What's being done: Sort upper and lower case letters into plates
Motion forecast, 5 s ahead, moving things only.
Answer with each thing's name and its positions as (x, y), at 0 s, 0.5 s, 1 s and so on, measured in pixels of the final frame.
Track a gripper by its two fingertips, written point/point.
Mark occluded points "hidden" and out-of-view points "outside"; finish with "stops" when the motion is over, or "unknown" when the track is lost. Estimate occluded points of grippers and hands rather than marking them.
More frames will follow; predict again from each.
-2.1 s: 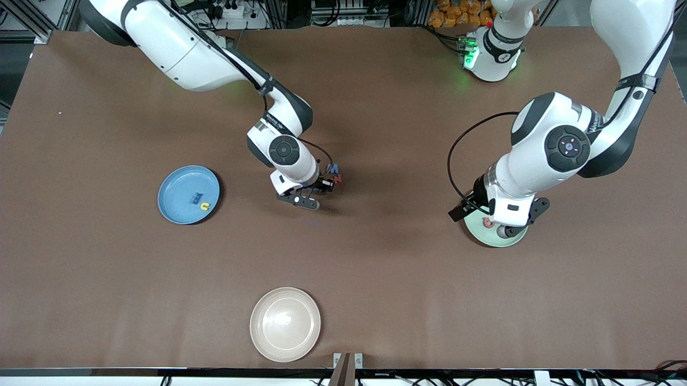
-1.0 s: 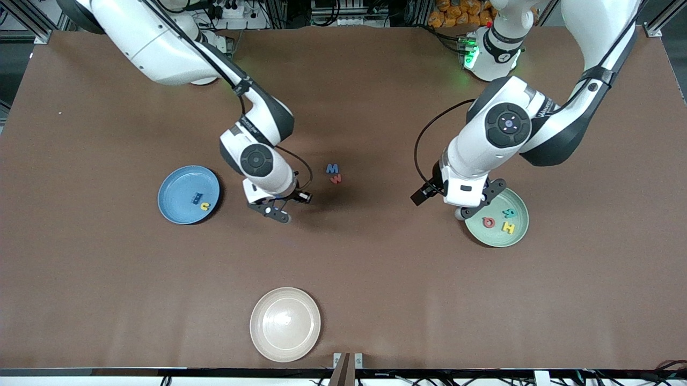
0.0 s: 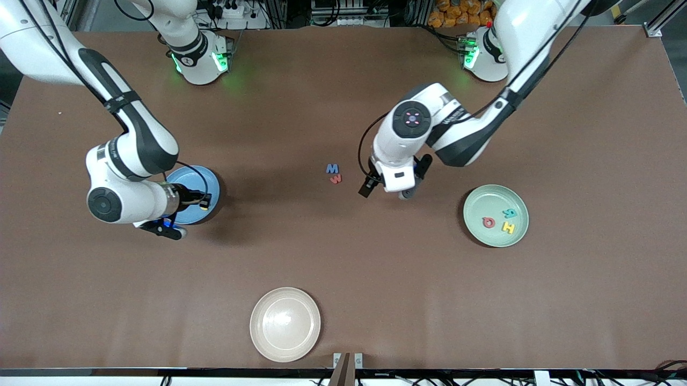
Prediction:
robot's left gripper: (366, 191)/(381, 166) (347, 185)/(359, 160) (338, 184)/(347, 160) (334, 179)/(342, 156) (331, 178)/(339, 156) (329, 180)/(337, 157) (328, 179)/(336, 157) (329, 180)/(337, 158) (327, 182)/(335, 160) (327, 181)/(334, 161) (326, 176)/(330, 168)
robot's right gripper: (198, 193)/(209, 196) (183, 190)/(194, 193) (173, 187)/(197, 195) stops

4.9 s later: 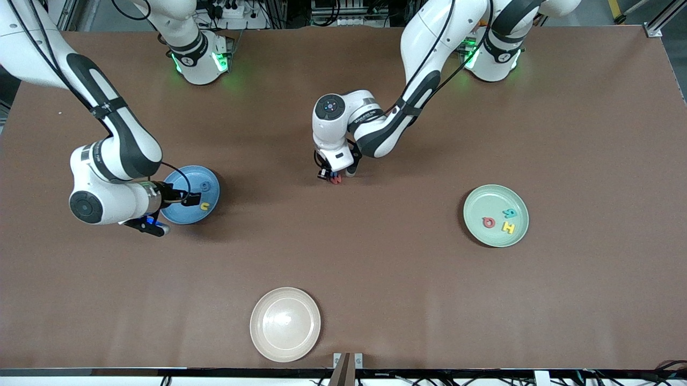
blue letter M: (333, 173) (333, 173) (336, 180) (364, 203) (408, 220) hidden (513, 216) (509, 218) (501, 221) stops
robot's left gripper: (327, 178)/(330, 167) (326, 176)/(329, 168) (326, 184)/(329, 175) (353, 208)/(360, 199) (414, 227)/(423, 218) (468, 228)/(479, 220) (503, 216)/(515, 209) (519, 210)/(529, 204) (513, 215)/(534, 202) (517, 213)/(547, 195) (529, 206)/(561, 188)
robot's right gripper: (173, 187)/(198, 195) (173, 187)/(199, 195) (187, 186)/(213, 196) (222, 183)/(247, 197) (265, 182)/(289, 197) (307, 175)/(331, 189) (322, 173)/(344, 187) (321, 175)/(342, 190) (329, 177)/(349, 192) stops

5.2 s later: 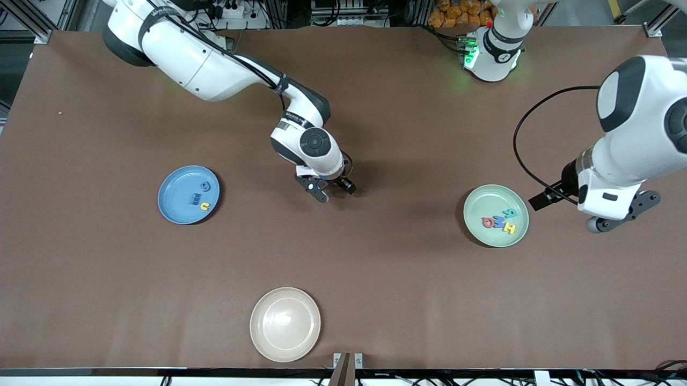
robot's left gripper: (535, 204)/(567, 186) (565, 190)/(604, 177) (591, 166)/(636, 155) (607, 147)/(652, 139) (596, 142)/(641, 135) (574, 140)/(619, 137) (572, 140)/(617, 135) (567, 137)/(611, 133) (568, 139)/(614, 134) (571, 136)/(617, 132) (575, 134)/(620, 129)
robot's right gripper: (330, 173)/(348, 189) (332, 174)/(347, 188) (328, 173)/(344, 187) (328, 173)/(343, 187) (330, 175)/(342, 186) (331, 176)/(341, 185) (331, 176)/(340, 184) (332, 177)/(338, 182) (332, 177)/(338, 182) (325, 182)/(331, 187) (277, 200)/(283, 205)

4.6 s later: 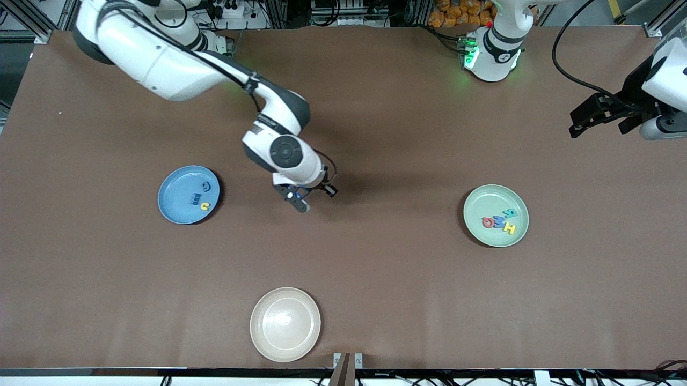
robot's left gripper: (573, 135)/(618, 130) (575, 134)/(620, 129) (576, 134)/(622, 129) (576, 134)/(621, 129) (576, 133)/(622, 128) (581, 120)/(627, 115) (582, 118)/(629, 112) (584, 116)/(630, 111) stops
robot's right gripper: (320, 183)/(326, 188) (265, 204)/(272, 209) (201, 208)/(209, 212) (184, 197)/(192, 199) (178, 193)/(190, 196) (144, 192)/(172, 201) (65, 190)/(102, 199) (42, 156)/(82, 164) (58, 145)/(97, 152) (64, 147)/(103, 153) (64, 145)/(104, 151)

